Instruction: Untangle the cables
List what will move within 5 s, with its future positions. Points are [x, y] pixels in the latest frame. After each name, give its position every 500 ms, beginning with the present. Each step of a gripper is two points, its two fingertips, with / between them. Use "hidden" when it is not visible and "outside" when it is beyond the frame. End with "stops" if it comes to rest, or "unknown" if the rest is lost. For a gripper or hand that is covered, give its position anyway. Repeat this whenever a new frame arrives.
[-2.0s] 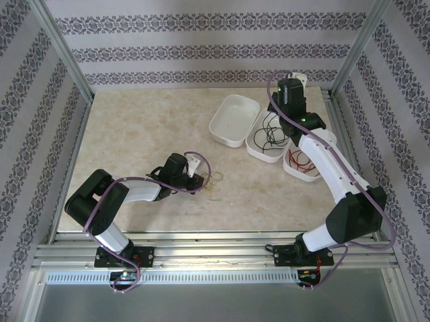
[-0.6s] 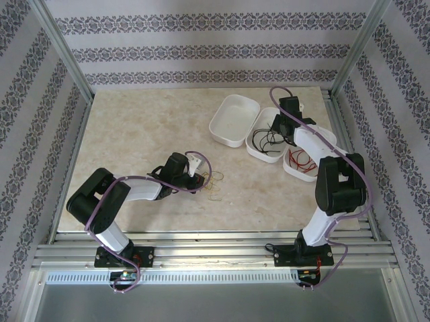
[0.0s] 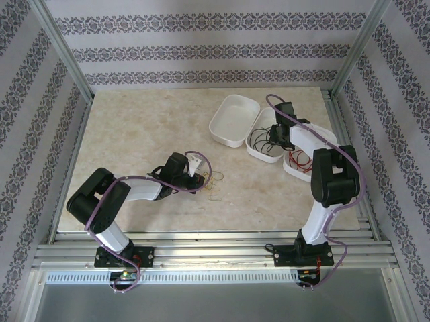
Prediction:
thin yellow cable: [212, 183] [212, 183] [212, 183] [213, 183] [213, 182] [212, 181] [211, 181] [216, 176] [220, 171] [219, 168] [219, 165]
thin yellow cable: [210, 181] [210, 181] [210, 181] [210, 181] [210, 181] [209, 180] [208, 180] [215, 177] [220, 175] stops
robot's left gripper: [203, 180]/[203, 180] [203, 179]/[203, 179] [203, 179]/[203, 179] [202, 175]/[206, 177] [199, 175]/[203, 177] [195, 176]/[200, 177] [190, 176]/[195, 177] [190, 176]/[195, 177] [193, 172]/[204, 175] [205, 172]/[215, 179] [213, 168]/[221, 176]
robot's right gripper: [278, 139]/[282, 141] [283, 131]/[293, 134] [282, 126]/[293, 130] [249, 152]/[258, 153] [223, 183]/[231, 182] [217, 191]/[227, 187] [213, 186]/[219, 182] [217, 177]/[217, 177] [221, 162]/[221, 161] [222, 157]/[222, 157] [218, 150]/[218, 150]

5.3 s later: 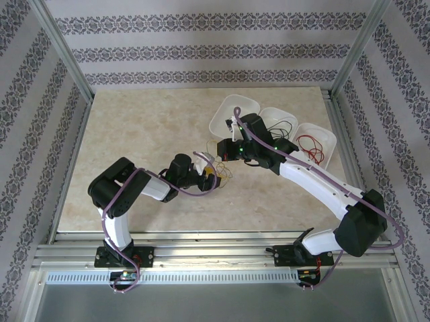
thin yellow cable: [218, 163] [233, 154] [249, 144] [262, 138] [277, 137] [277, 129] [248, 116] [246, 104] [246, 103] [240, 110] [233, 113]
thin yellow cable: [220, 174] [216, 173] [211, 172] [206, 168] stops
robot's left gripper: [214, 170]/[222, 177] [218, 176]/[219, 176] [208, 179]/[209, 180] [202, 174]/[203, 174] [188, 167]/[192, 168] [185, 171]/[189, 172] [190, 159]/[200, 162] [199, 161]/[207, 165] [201, 163]/[206, 165] [203, 164]/[203, 164] [202, 161]/[202, 161]
robot's right gripper: [217, 149]/[218, 149] [218, 147]/[219, 147] [251, 133]/[251, 134] [284, 126]/[285, 126] [305, 125]/[305, 125] [300, 119]/[301, 119] [260, 94]/[261, 94] [246, 67]/[246, 67] [242, 70]/[243, 70] [245, 73]/[246, 73] [238, 97]/[239, 97]

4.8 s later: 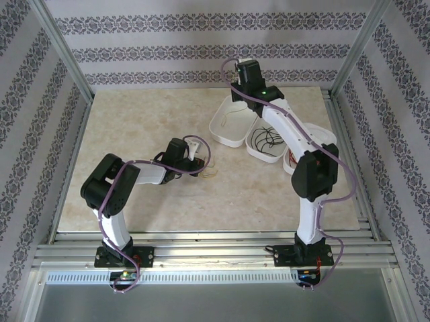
thin yellow cable: [234, 111] [233, 116] [232, 120] stops
thin yellow cable: [206, 168] [205, 163] [204, 157] [210, 145] [218, 132] [226, 118] [234, 119] [236, 121] stops
robot's left gripper: [203, 164]/[203, 164] [201, 154]/[201, 154] [198, 150]/[198, 150] [196, 145]/[196, 145] [201, 136]/[201, 136] [218, 104]/[218, 104] [230, 101]/[230, 101] [232, 108]/[232, 108] [226, 116]/[235, 119] [208, 91]/[229, 99] [137, 132]/[163, 133]
robot's right gripper: [241, 86]/[242, 86] [233, 105]/[233, 104] [232, 119]/[233, 119] [228, 125]/[235, 125] [233, 109]/[244, 109] [254, 117]/[275, 118] [284, 124]/[313, 129] [296, 128]/[326, 134] [294, 129]/[325, 135] [295, 132]/[325, 139] [305, 149]/[331, 160]

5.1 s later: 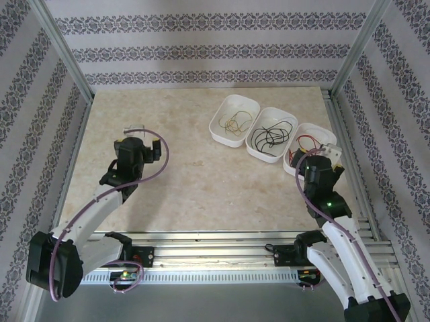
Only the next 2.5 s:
robot's left gripper: [127, 141]/[153, 140] [120, 156]/[144, 154] [123, 157]/[146, 156] [133, 148]/[154, 150] [131, 148]/[153, 150] [135, 148]/[156, 151]
robot's right gripper: [304, 151]/[330, 163] [297, 156]/[322, 165] [298, 152]/[322, 160] [288, 151]/[312, 156] [285, 147]/[308, 150] [276, 144]/[298, 143]

